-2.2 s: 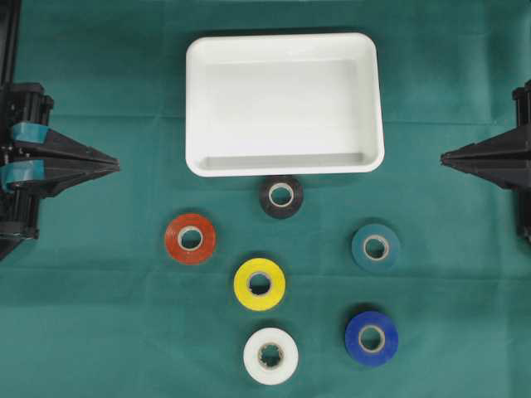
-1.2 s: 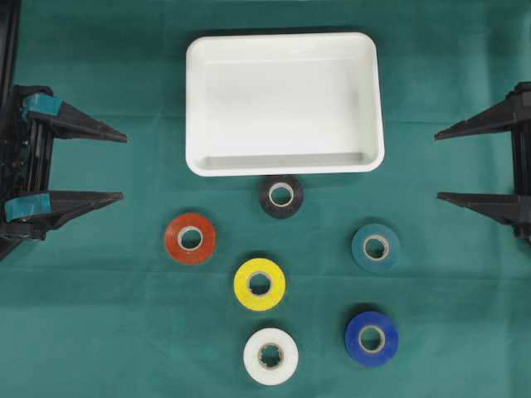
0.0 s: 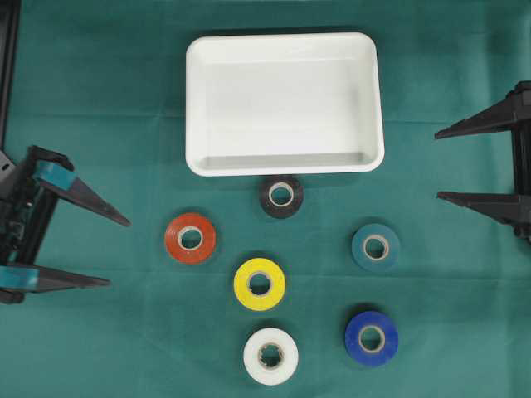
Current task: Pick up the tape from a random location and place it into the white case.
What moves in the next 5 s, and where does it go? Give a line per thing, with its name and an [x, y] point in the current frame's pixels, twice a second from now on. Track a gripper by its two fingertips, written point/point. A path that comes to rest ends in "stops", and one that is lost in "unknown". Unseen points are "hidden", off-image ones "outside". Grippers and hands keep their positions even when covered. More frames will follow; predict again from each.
robot's left gripper: [131, 217]/[103, 291] [197, 249]/[168, 324] [277, 279]/[250, 357] [312, 293]/[286, 372] [309, 294]/[284, 371] [311, 310]/[286, 382] [310, 322]/[280, 391] [310, 321]/[280, 390] [308, 321]/[279, 389] [300, 319]/[273, 381] [299, 318]/[272, 374]
robot's right gripper: [445, 202]/[438, 129] [445, 203]/[438, 130] [444, 203]/[437, 130] [444, 203]/[437, 130] [443, 203]/[436, 131] [442, 204]/[435, 132] [440, 204]/[434, 132] [439, 205]/[432, 133] [436, 205]/[430, 134] [430, 207]/[424, 136] [427, 208]/[421, 138]

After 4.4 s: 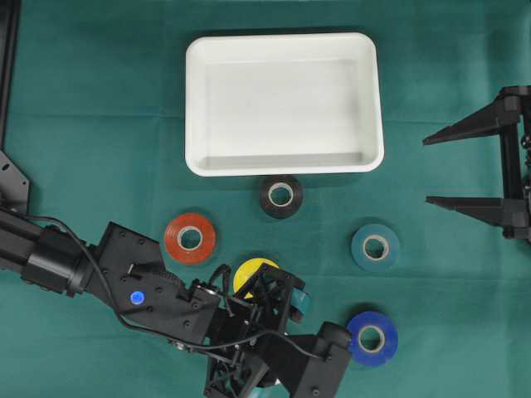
white tape roll: [270, 356] [270, 356] [270, 356] [270, 356] [269, 351] [267, 361] [256, 369] [247, 374] [243, 373] [243, 373] [245, 355]
robot's left gripper: [301, 319]/[274, 381] [299, 318]/[272, 375] [294, 310]/[268, 362] [291, 315]/[271, 354] [283, 330]/[277, 343] [284, 336]/[277, 349] [283, 351]/[275, 367] [272, 349]/[262, 365] stops
robot's right gripper: [432, 206]/[426, 136] [427, 208]/[421, 138] [424, 209]/[418, 140] stops

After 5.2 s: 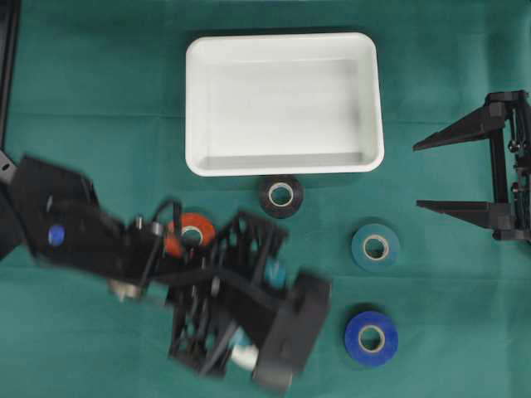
white tape roll: [247, 335] [276, 219] [263, 127] [248, 95] [234, 76] [281, 71] [284, 69] [283, 71] [280, 73] [276, 88] [274, 96]
robot's left gripper: [278, 308]/[270, 325] [287, 180]/[285, 197] [268, 91]/[269, 107] [229, 46]/[233, 60] [229, 45]/[233, 59] [283, 40]/[287, 55] [287, 39]/[290, 54] [287, 39]/[290, 54] [282, 43]/[286, 58] [276, 66]/[279, 79] [271, 76]/[275, 88]

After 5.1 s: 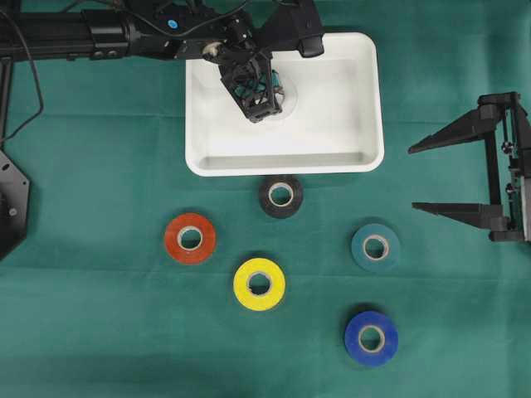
white tape roll: [273, 97] [274, 105] stops
robot's left gripper: [271, 76]/[275, 88] [272, 78]/[277, 95] [267, 58]/[282, 105] [271, 46]/[286, 97] [272, 44]/[286, 97] [293, 120]/[295, 178] [268, 116]/[268, 178] [211, 102]/[211, 170] [145, 99]/[146, 170] [123, 118]/[124, 184] [120, 121]/[120, 187]

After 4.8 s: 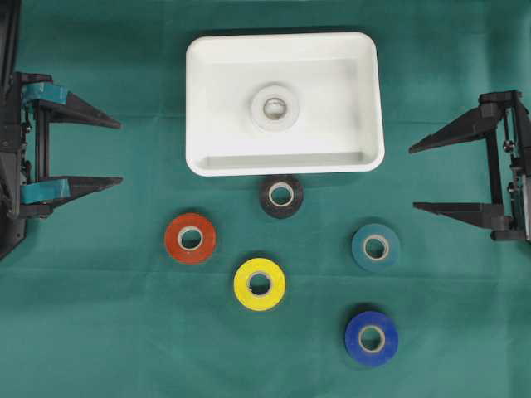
robot's right gripper: [417, 211]/[411, 143] [417, 211]/[411, 143] [421, 228]/[412, 160] [422, 232]/[411, 164] [385, 236]/[375, 168] [301, 249]/[292, 180] [208, 264]/[201, 194] [170, 268]/[165, 199] [183, 267]/[181, 204] stops

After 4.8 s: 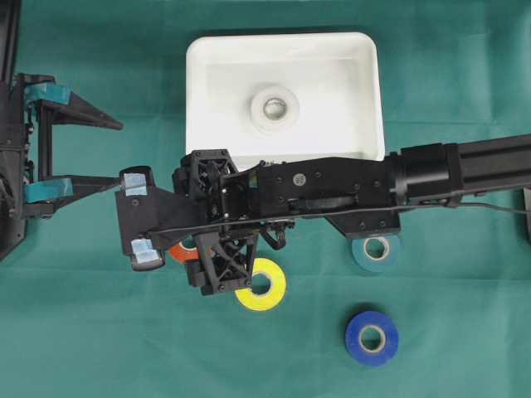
red tape roll: [190, 238] [190, 238] [190, 238] [190, 238] [190, 238] [189, 237] [189, 237] [187, 228] [187, 217] [189, 211] [189, 211]
robot's right gripper: [183, 266]/[181, 203] [183, 266]/[180, 203] [182, 270]/[179, 210] [183, 278]/[181, 223] [186, 284]/[183, 232] [180, 271]/[179, 245] [182, 269]/[181, 248] [180, 262]/[179, 240] [186, 252]/[185, 227] stops

